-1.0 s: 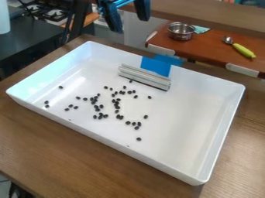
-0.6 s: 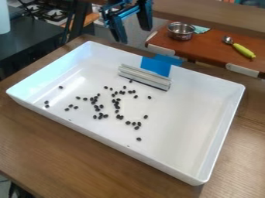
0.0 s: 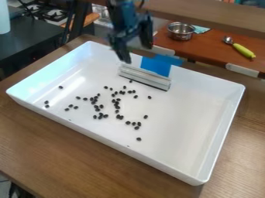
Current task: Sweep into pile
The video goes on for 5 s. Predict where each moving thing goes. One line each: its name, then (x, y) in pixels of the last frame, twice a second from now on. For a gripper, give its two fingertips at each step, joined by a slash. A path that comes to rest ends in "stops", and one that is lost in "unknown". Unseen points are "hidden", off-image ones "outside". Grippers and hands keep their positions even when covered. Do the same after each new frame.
silver metal bar: (145, 77) (145, 77) (145, 77) (146, 79) (137, 88) (124, 98) (107, 105) (89, 112) (128, 93) (146, 90) (142, 103)
black beans: (108, 106) (108, 106) (108, 106) (108, 106) (107, 107) (104, 109) (96, 114) (87, 119) (86, 120) stops
robot gripper: (128, 63)/(148, 48) (132, 76)/(151, 62) (132, 82)/(149, 69) (139, 79)/(148, 72) (131, 87)/(139, 80) (118, 97)/(125, 89) (99, 103)/(106, 96) (80, 110)/(87, 102) (120, 92)/(127, 85) (139, 90)/(146, 82) (133, 102)/(142, 94)

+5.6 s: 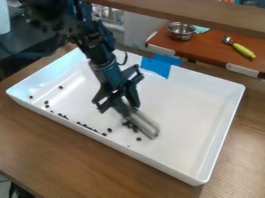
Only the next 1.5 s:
silver metal bar: (137, 118) (135, 105) (134, 91) (133, 80)
black beans: (85, 121) (83, 121) (81, 121) (79, 121)
robot gripper: (127, 115)/(137, 107) (126, 90)/(134, 84) (125, 65)/(131, 61) (124, 45)/(129, 43)

